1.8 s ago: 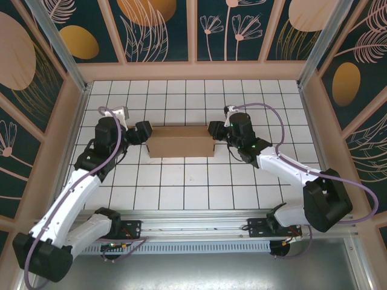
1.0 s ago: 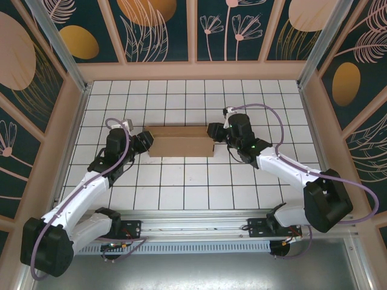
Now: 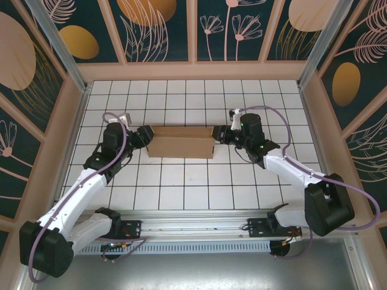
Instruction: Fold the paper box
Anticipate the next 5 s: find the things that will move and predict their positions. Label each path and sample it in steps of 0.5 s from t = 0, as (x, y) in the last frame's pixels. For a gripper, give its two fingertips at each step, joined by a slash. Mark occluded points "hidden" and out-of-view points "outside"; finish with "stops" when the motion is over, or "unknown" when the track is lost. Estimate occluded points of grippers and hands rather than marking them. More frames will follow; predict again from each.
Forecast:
robot's left gripper: (137, 133)/(149, 129) (134, 131)/(145, 125) (144, 151)/(151, 144) (139, 135)/(147, 129) (137, 134)/(147, 126) (139, 137)/(147, 130) (140, 142)/(146, 135) (139, 142)/(146, 135) (140, 141)/(146, 136) (142, 140)/(145, 137) (143, 140)/(146, 137)

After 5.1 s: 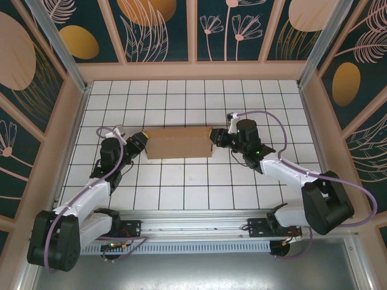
brown cardboard box: (178, 143) (181, 140) (186, 127) (188, 134) (187, 141) (185, 147) (184, 152) (184, 152) (189, 144) (193, 137) (193, 137)
robot's left gripper: (143, 138)/(146, 135) (146, 135)/(149, 132) (151, 121)/(154, 119) (154, 132)/(157, 130) (151, 141)/(155, 139) (148, 154)/(156, 150) (149, 158)/(159, 153) (149, 154)/(159, 150) (155, 150)/(161, 148) (161, 138)/(169, 135) (142, 117)/(162, 114)
robot's right gripper: (210, 133)/(213, 133) (212, 131)/(215, 131) (217, 116)/(221, 117) (221, 129)/(224, 129) (219, 138)/(223, 138) (216, 152)/(221, 151) (215, 156)/(223, 155) (215, 149)/(222, 151) (216, 146)/(220, 148) (222, 136)/(227, 138) (228, 117)/(246, 121)

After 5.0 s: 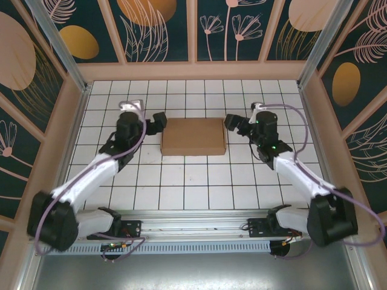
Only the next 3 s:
robot's left gripper: (141, 116)/(161, 114) (113, 119)/(136, 118) (97, 137)/(119, 132) (105, 132)/(126, 129) stops
robot's right gripper: (229, 116)/(247, 120) (249, 132)/(272, 130) (272, 121)/(293, 126) (262, 131)/(282, 134) (259, 130)/(279, 131) stops

